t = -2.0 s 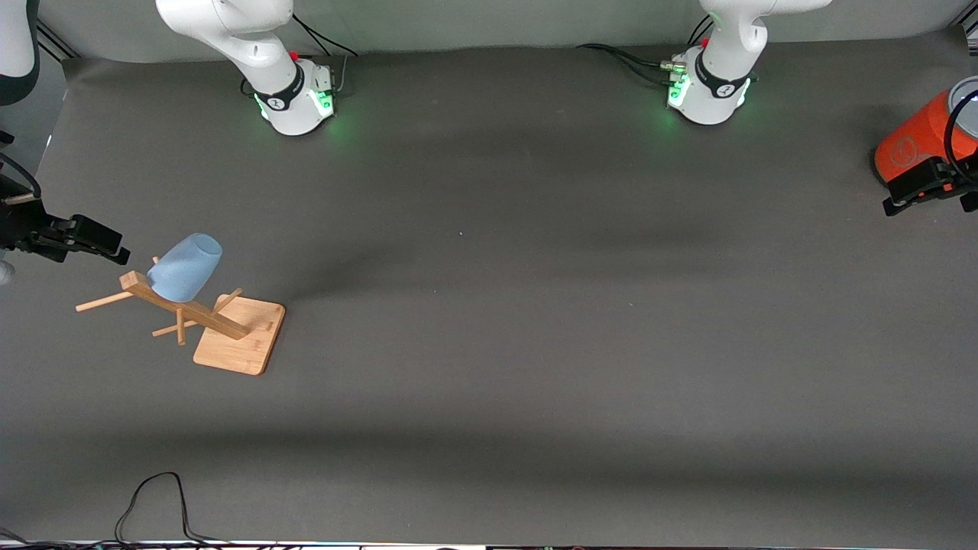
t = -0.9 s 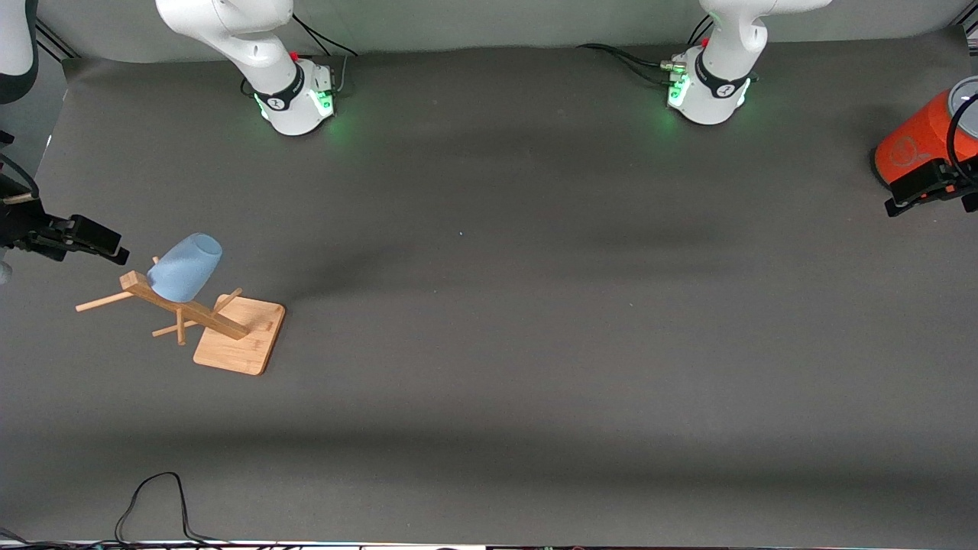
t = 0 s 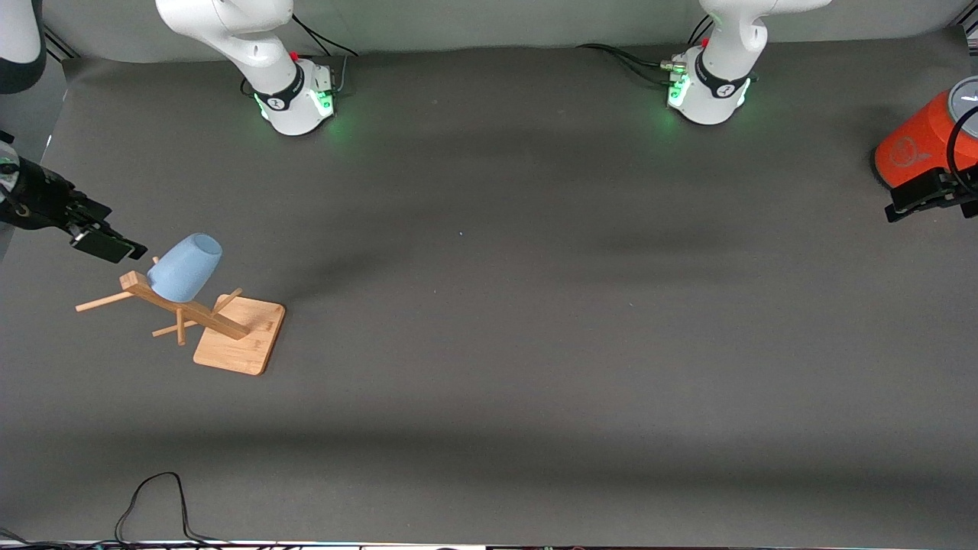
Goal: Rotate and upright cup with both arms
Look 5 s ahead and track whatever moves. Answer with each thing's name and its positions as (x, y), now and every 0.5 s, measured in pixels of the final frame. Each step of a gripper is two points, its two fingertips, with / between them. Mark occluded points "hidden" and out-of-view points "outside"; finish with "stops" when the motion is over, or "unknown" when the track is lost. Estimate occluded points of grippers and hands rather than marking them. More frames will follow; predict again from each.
light blue cup: (185, 267) (185, 267) (185, 267) (185, 267) (185, 266) (188, 263) (193, 259) (229, 249) (250, 239) (339, 222) (435, 216)
robot's right gripper: (108, 216)/(141, 253) (142, 229)/(173, 264) (165, 249)/(193, 283) (173, 253)/(199, 285) (176, 255)/(200, 284) (179, 255)/(204, 283) (184, 247)/(210, 276) (221, 235)/(247, 265) (238, 227)/(265, 256) (322, 216)/(357, 237) (420, 207)/(451, 229)

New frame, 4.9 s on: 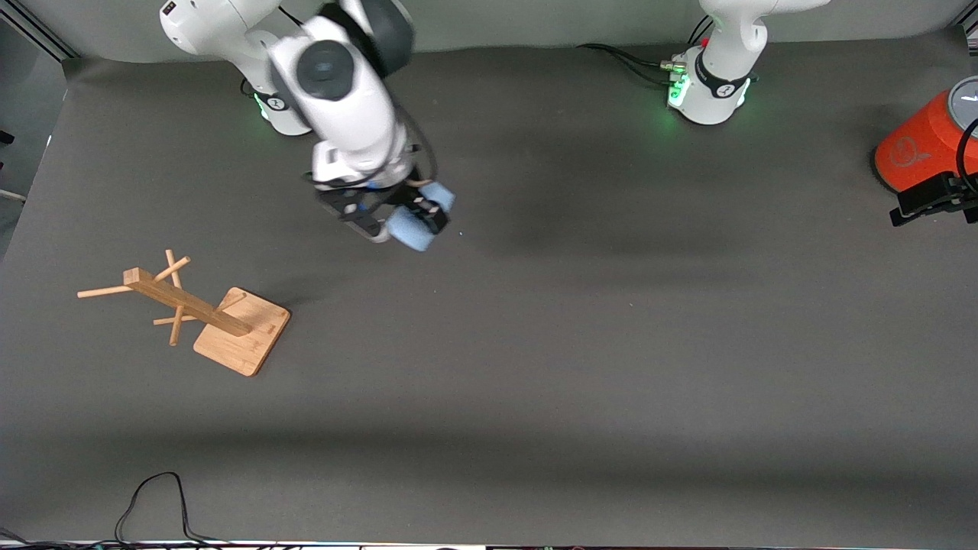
light blue cup: (420, 215) (499, 220) (520, 235) (524, 249) (526, 256) (529, 260) (531, 264) (532, 263) (531, 261) stops
robot's left gripper: (896, 220)/(965, 217) (894, 224)/(963, 221) (884, 231)/(951, 228) (872, 241)/(937, 238) (869, 244)/(934, 241) (866, 244)/(931, 242) (839, 245)/(904, 245) (763, 259)/(824, 255) (658, 279)/(710, 268) (557, 265)/(599, 245) (498, 249)/(533, 227)
robot's right gripper: (402, 209)/(434, 230) (485, 208)/(507, 236) (512, 222)/(521, 252) (518, 234)/(521, 265) (520, 240)/(522, 272) (521, 240)/(523, 275) (520, 237)/(521, 275) (476, 217)/(485, 262) (304, 210)/(334, 254) (137, 235)/(183, 259) (64, 265)/(121, 267)

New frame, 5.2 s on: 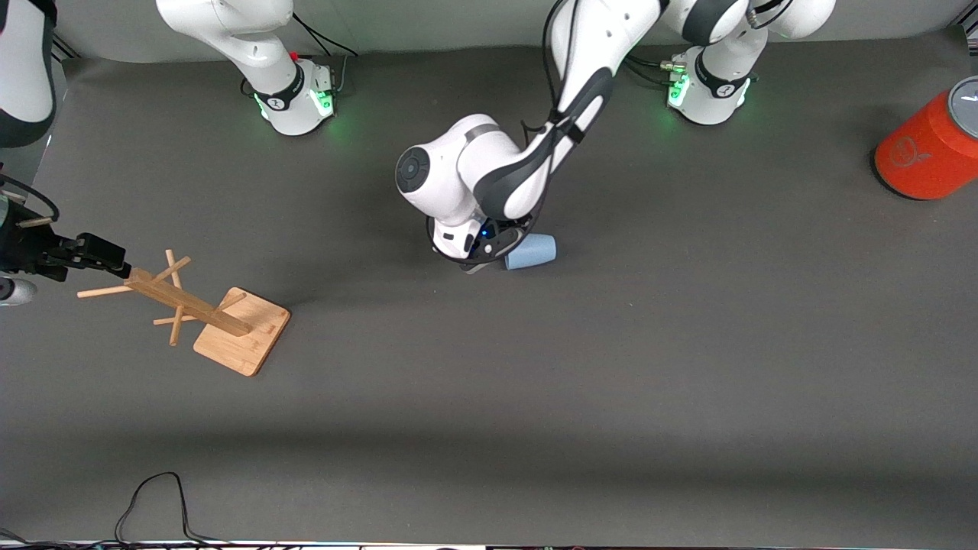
light blue cup: (529, 252) (525, 251) (521, 250) (518, 249) hidden hidden hidden hidden hidden (509, 229) (509, 229)
robot's left gripper: (491, 251)/(524, 229) (506, 246)/(530, 230) (520, 236)/(528, 231) (521, 232)/(524, 230) (525, 232)/(528, 232) (534, 243)/(538, 243) (518, 231)/(522, 232) (506, 229)/(528, 234) (512, 233)/(556, 241) (624, 269)/(678, 268) (761, 257)/(822, 254)
robot's right gripper: (68, 276)/(126, 273) (71, 277)/(129, 274) (69, 256)/(127, 259) (64, 249)/(122, 253) (66, 249)/(124, 250) stops

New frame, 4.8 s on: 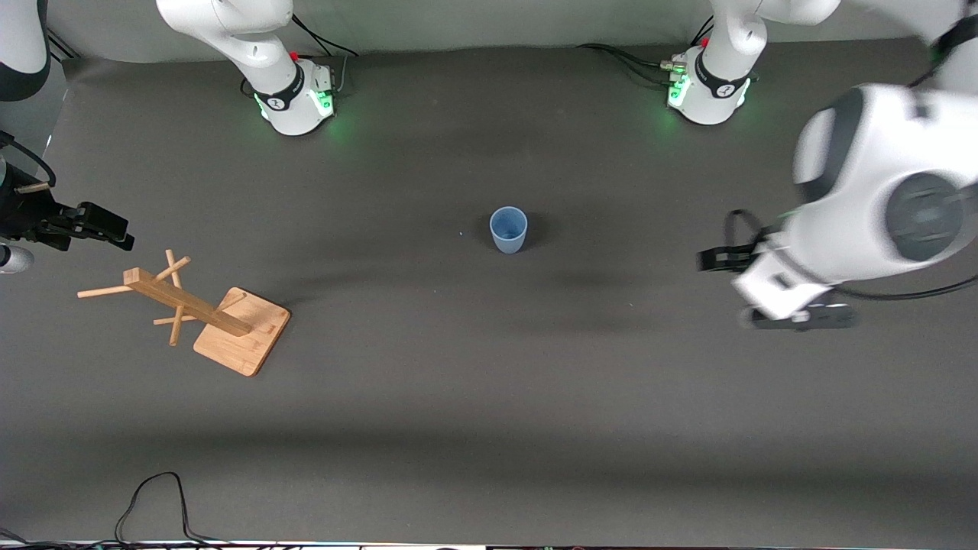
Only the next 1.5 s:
robot's left gripper: (712, 265)/(770, 263) (811, 241)/(876, 242) (878, 226)/(947, 229) (872, 220)/(942, 225)

